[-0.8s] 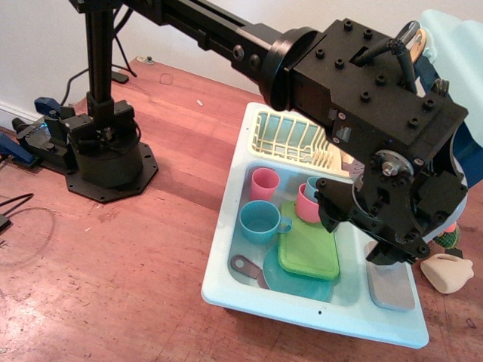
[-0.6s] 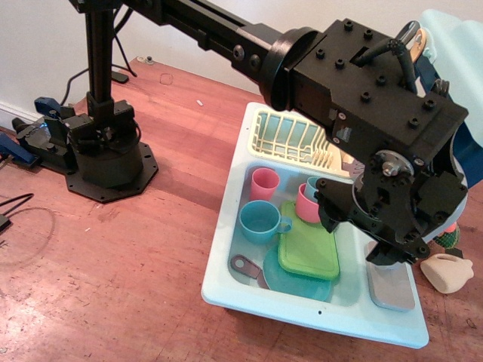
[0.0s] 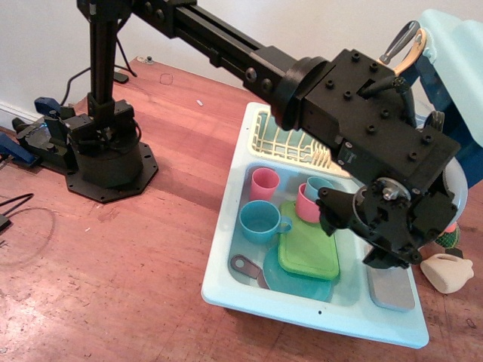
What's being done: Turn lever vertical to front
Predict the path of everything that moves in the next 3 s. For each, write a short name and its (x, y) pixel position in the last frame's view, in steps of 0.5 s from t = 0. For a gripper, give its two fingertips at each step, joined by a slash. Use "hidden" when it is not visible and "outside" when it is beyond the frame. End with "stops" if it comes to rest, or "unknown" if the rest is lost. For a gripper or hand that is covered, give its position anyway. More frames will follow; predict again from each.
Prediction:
black robot gripper: (328, 234)/(370, 264) (347, 241)/(387, 269) (350, 248)/(390, 275) (340, 235)/(381, 258) (323, 232)/(371, 251) (316, 242)/(362, 258) (316, 240)/(361, 255)

